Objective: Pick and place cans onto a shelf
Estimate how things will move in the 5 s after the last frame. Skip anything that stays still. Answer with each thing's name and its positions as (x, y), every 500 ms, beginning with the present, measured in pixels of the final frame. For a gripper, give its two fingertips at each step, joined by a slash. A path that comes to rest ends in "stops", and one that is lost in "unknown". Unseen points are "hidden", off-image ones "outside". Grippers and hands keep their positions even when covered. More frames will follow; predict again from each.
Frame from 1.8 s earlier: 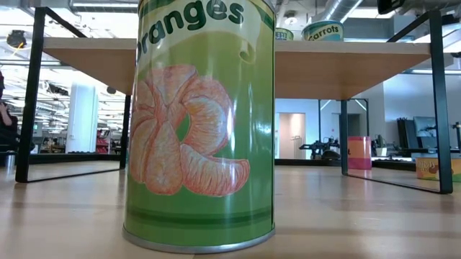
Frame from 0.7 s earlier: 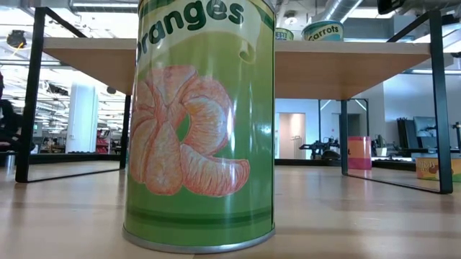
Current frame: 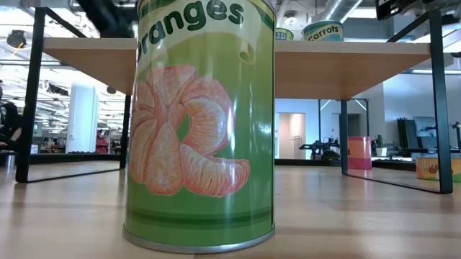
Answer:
robot's left gripper: (142, 73)/(142, 73) (135, 116)/(135, 116) (129, 133)/(129, 133) (129, 137)/(129, 138) (132, 139)/(131, 141) (129, 151)/(128, 153) (127, 126)/(127, 126) (130, 69)/(130, 69) (144, 33)/(144, 33) (157, 62)/(157, 62) (162, 53)/(159, 52)

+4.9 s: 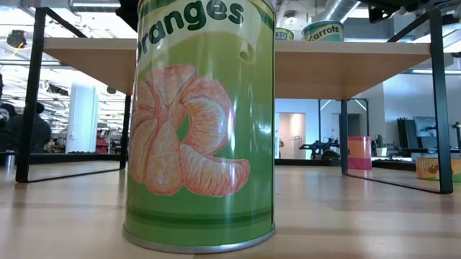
pink mixed fruit can: (359, 153) (359, 153) (359, 153) (359, 153) (359, 153) (359, 153) (358, 153) (357, 146) (348, 99) (318, 10) hidden
robot's left gripper: (163, 52)/(161, 51) (159, 55)/(155, 54) outside outside outside outside outside outside outside stops
robot's right gripper: outside outside outside outside (341, 63)/(342, 63) (340, 113)/(343, 113) (331, 129)/(341, 129) (336, 134)/(338, 134) (329, 84)/(330, 84) outside outside

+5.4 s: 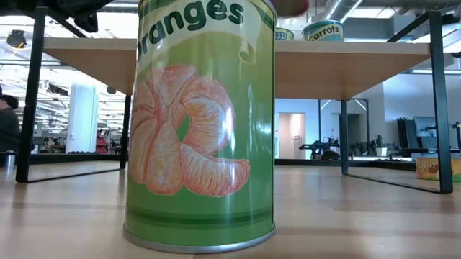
pink mixed fruit can: (286, 0) (285, 13) (282, 17) (278, 22) (277, 23) stops
robot's right gripper: outside outside (262, 1)/(262, 2) (260, 5)/(261, 9) (260, 8)/(262, 12) outside outside outside (432, 120)/(430, 118) (421, 147)/(422, 141) (419, 161)/(420, 157)

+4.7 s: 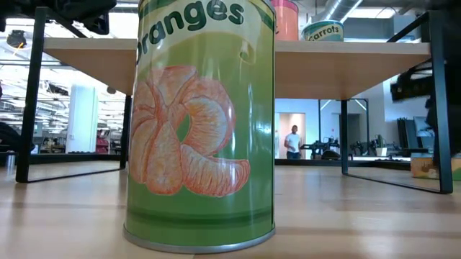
short orange and green can: (436, 168) (449, 164) hidden hidden hidden hidden (147, 16) (146, 36) (157, 44) stops
robot's right gripper: (417, 156)/(419, 150) (421, 158)/(421, 157) outside outside outside outside (156, 3)/(156, 3) (152, 32)/(152, 33) (155, 39)/(156, 40) (146, 26)/(150, 30) outside

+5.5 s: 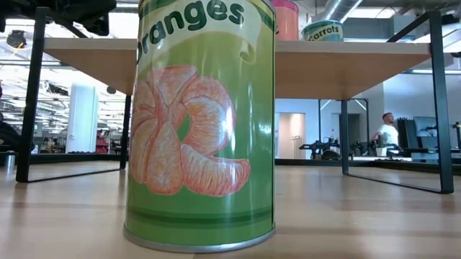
green oranges can: (202, 119) (202, 119) (195, 118) (200, 118) (279, 120) (405, 125) (460, 118) (460, 122) (454, 127) (449, 128) (449, 128)
robot's right gripper: outside outside/(242, 1) (262, 23)/(235, 37) (258, 31)/(237, 42) (301, 42)/(299, 43) (427, 23)/(426, 23) outside outside outside/(451, 44) outside outside

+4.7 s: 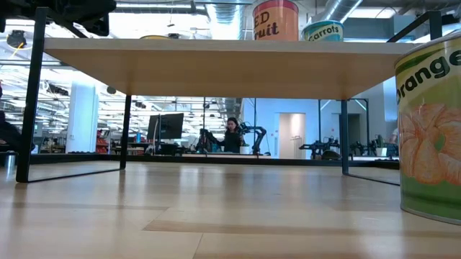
green oranges can: (449, 128) (449, 128) (451, 127) (453, 126) (426, 93) (391, 53) (357, 12) (337, 8) (351, 10) (349, 12) (344, 13)
robot's right gripper: outside outside outside outside outside/(458, 56) outside outside outside outside outside outside

